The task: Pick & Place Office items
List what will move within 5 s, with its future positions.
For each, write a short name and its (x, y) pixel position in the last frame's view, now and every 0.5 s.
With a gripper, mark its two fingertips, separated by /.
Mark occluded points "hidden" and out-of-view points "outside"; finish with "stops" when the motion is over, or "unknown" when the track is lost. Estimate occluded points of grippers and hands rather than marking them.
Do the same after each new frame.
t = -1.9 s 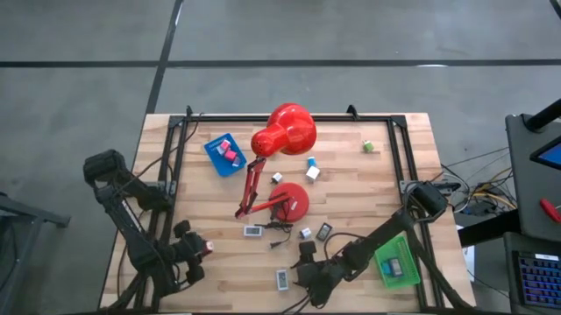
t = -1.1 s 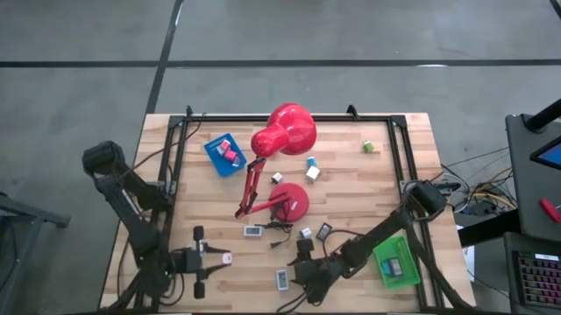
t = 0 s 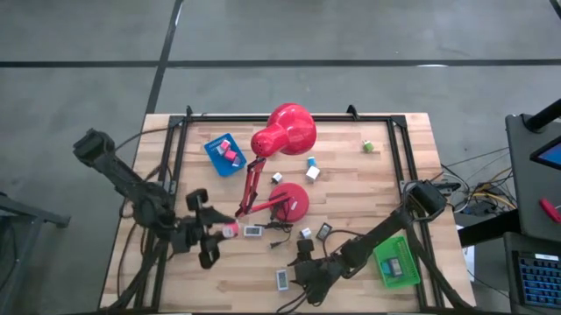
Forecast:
pink and white small block: (230, 230) (229, 195) (229, 160) (231, 149) (233, 142) (230, 140) (230, 145) hidden hidden hidden hidden
robot's left gripper: (235, 223)/(237, 233) (224, 173)/(229, 183) (231, 151)/(235, 160) (237, 140)/(241, 147) (238, 134)/(242, 140) (231, 135)/(236, 140) (228, 144)/(232, 149) (230, 148)/(234, 153) (229, 152)/(233, 158) stops

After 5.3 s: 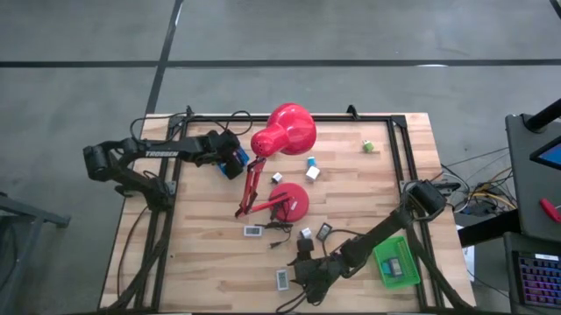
white digital thermometer: (282, 280) (282, 280) (282, 280) (282, 280) (282, 280) (282, 280) (282, 280) (267, 277) (258, 275) stops
robot's left gripper: (227, 149)/(235, 160) (223, 137)/(232, 148) (220, 143)/(228, 155) (228, 166)/(232, 179) (229, 203)/(228, 218) (228, 228)/(225, 244) (235, 239)/(232, 254) (235, 246)/(232, 261) (234, 249)/(231, 264) (240, 262)/(232, 276) (255, 265)/(244, 274)
robot's right gripper: (290, 281)/(288, 266) (290, 281)/(288, 267) (291, 281)/(288, 267) (293, 285)/(290, 271) (296, 283)/(293, 269) (300, 287)/(299, 282) (294, 280)/(294, 280) (278, 284)/(278, 284) (266, 271)/(266, 270) (285, 271)/(285, 271) (293, 276)/(293, 276)

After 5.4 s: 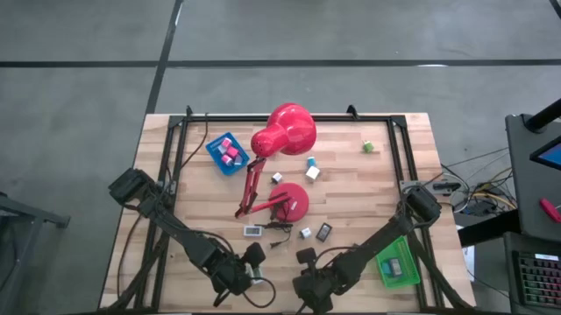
robot's left gripper: (259, 265)/(245, 275) (264, 270)/(247, 279) (266, 271)/(248, 278) (265, 268)/(250, 276) (261, 270)/(255, 273) (261, 270)/(254, 274) (261, 271)/(254, 275) (261, 272)/(254, 275) (260, 278)/(253, 282) (260, 286)/(253, 291) (247, 278)/(241, 285)

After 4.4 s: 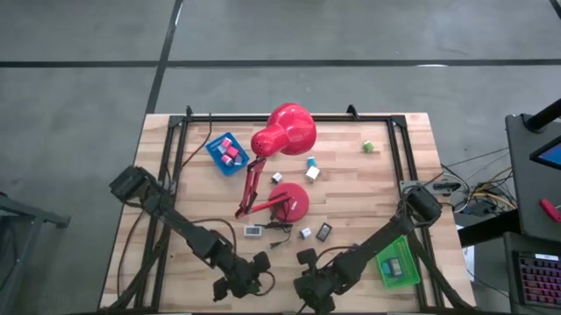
white digital thermometer: hidden hidden (241, 270) (245, 232) (245, 204) (243, 182) (239, 165) (235, 153) hidden hidden hidden
robot's left gripper: (260, 286)/(253, 291) (250, 282)/(244, 288) (245, 265)/(241, 273) (245, 224)/(245, 233) (245, 200)/(247, 208) (243, 177)/(247, 184) (241, 162)/(245, 168) (234, 147)/(239, 152) (229, 143)/(234, 148) (228, 147)/(232, 152) (229, 150)/(232, 155)

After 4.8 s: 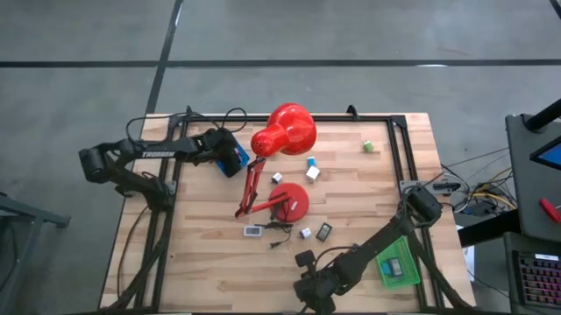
robot's left gripper: (229, 150)/(232, 155) (229, 150)/(233, 155) (230, 150)/(233, 155) (230, 150)/(233, 156) (228, 145)/(236, 158) (245, 143)/(249, 158) (259, 147)/(260, 162) (265, 145)/(266, 159) (264, 143)/(264, 157) (269, 141)/(269, 155) (269, 142)/(268, 155)

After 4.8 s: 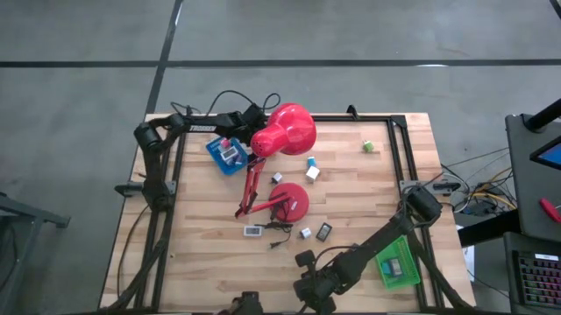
robot's left gripper: (267, 142)/(267, 155) (269, 142)/(269, 155) (270, 144)/(269, 155) (270, 147)/(269, 154) (270, 147)/(269, 157) (269, 143)/(269, 154) (247, 142)/(250, 153) (229, 143)/(234, 154) (228, 146)/(233, 156) (228, 149)/(233, 159) (230, 150)/(233, 156)

